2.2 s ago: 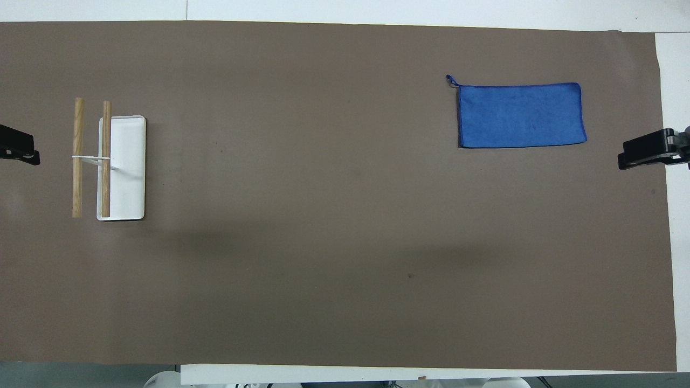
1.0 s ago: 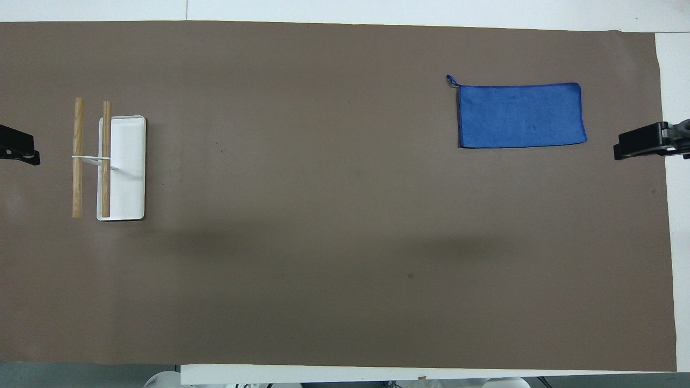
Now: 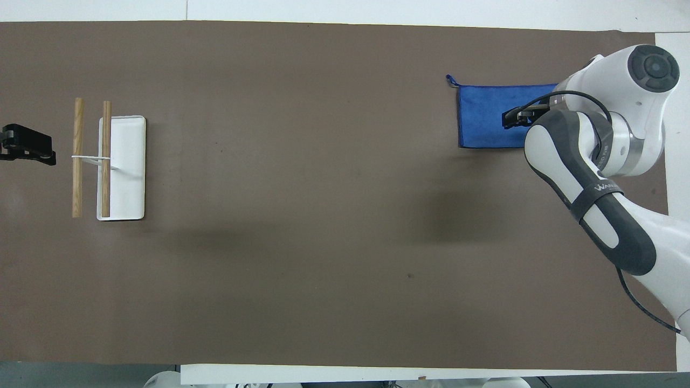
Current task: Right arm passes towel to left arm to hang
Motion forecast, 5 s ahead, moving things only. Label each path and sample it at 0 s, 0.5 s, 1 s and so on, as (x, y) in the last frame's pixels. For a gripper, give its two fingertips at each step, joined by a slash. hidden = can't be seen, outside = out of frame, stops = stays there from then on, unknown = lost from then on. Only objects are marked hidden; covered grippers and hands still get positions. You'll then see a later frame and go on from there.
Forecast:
blue towel: (521, 115) (521, 115) (520, 116) (516, 119) (502, 117) (456, 109) (331, 134) (281, 144) (271, 145) stops
robot's left gripper: (46, 160)/outside (45, 160)/outside (49, 159)/outside (46, 154)/outside (60, 151)/(5, 165) (77, 130)/(31, 168) (132, 103)/(112, 157) (207, 133)/(193, 173) (215, 136)/(205, 164) (226, 135)/(216, 161) (234, 141)/(227, 157)
robot's right gripper: (544, 125)/(506, 126) (538, 136)/(504, 137) (535, 137)/(502, 137) (519, 139)/(514, 139) (516, 127)/(511, 127) (459, 108)/(455, 106) (341, 122)/(338, 118) (274, 132)/(270, 127) stops

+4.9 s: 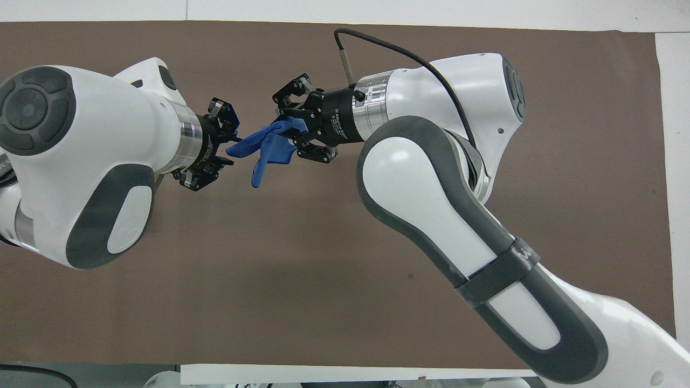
blue towel: (271, 145) (271, 147) (270, 157) (223, 149) (164, 146) (104, 154) (79, 151) (85, 156) (86, 159) (105, 157) (107, 156)
robot's left gripper: (234, 139)/(226, 160) (233, 150)/(233, 151) (232, 148)/(232, 149) (187, 122)/(186, 122) (108, 121)/(107, 122) (27, 119)/(26, 119) outside outside outside outside outside
robot's right gripper: (274, 132)/(271, 126) (274, 132)/(271, 126) (283, 142)/(268, 111) (361, 124)/(327, 92) (517, 114)/(474, 103) (651, 140)/(588, 136) outside/(630, 155) outside/(626, 165) (687, 168)/(620, 174) stops

